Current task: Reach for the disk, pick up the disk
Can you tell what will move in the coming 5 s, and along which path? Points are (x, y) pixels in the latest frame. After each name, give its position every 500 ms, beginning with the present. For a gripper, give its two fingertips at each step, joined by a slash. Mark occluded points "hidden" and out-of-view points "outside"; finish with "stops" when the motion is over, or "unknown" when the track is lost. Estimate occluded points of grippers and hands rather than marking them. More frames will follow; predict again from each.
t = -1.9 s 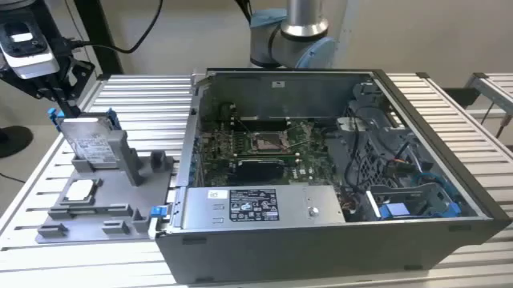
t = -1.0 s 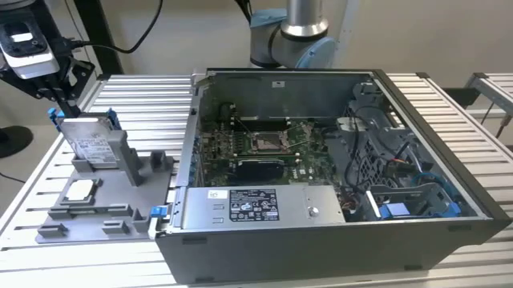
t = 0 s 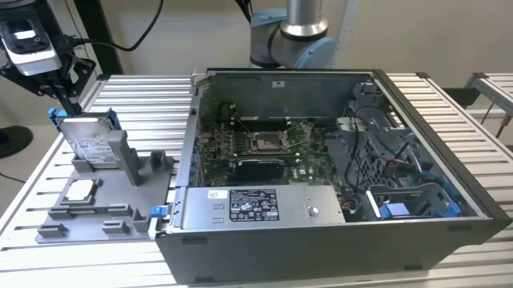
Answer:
gripper: (79, 112)/(79, 112) (75, 106)/(75, 106) (67, 104)/(67, 104) (65, 102)/(65, 102) stops

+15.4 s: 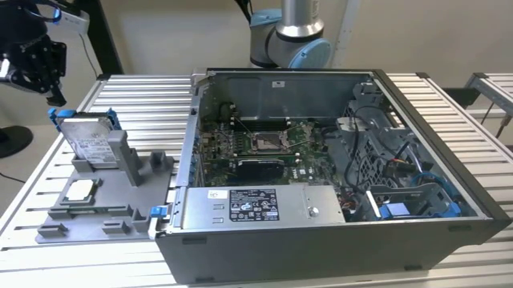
gripper: (59, 105)/(59, 105) (59, 105)/(59, 105) (59, 105)/(59, 105) (59, 105)/(59, 105) (63, 95)/(51, 110) (66, 85)/(45, 115) (66, 85)/(45, 115) (67, 87)/(46, 117) (67, 88)/(47, 118) stops

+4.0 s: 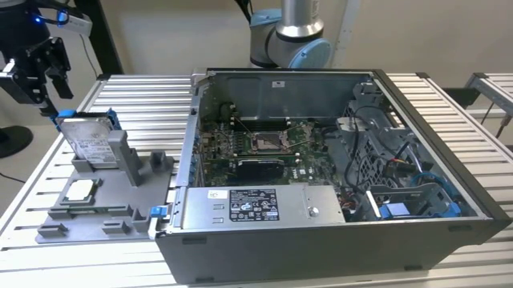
gripper: (67, 88)/(47, 118) (69, 90)/(49, 121) (69, 91)/(49, 121) (69, 91)/(49, 121) (71, 92)/(51, 123) (72, 95)/(53, 125) (74, 97)/(55, 127) (75, 99)/(56, 129) (77, 102)/(58, 132) (78, 105)/(60, 135) (80, 109)/(63, 139)

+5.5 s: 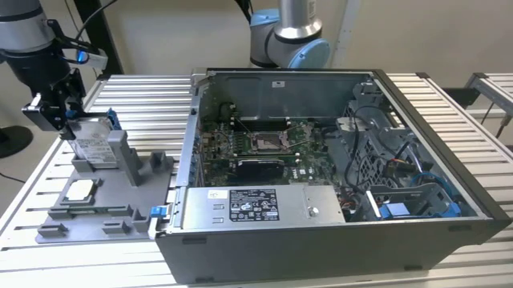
gripper: (82, 112)/(65, 142) (85, 115)/(69, 145) (87, 118)/(71, 148) (88, 120)/(72, 150) (89, 121)/(73, 151) (89, 121)/(73, 151) (84, 140)/(84, 140) stops

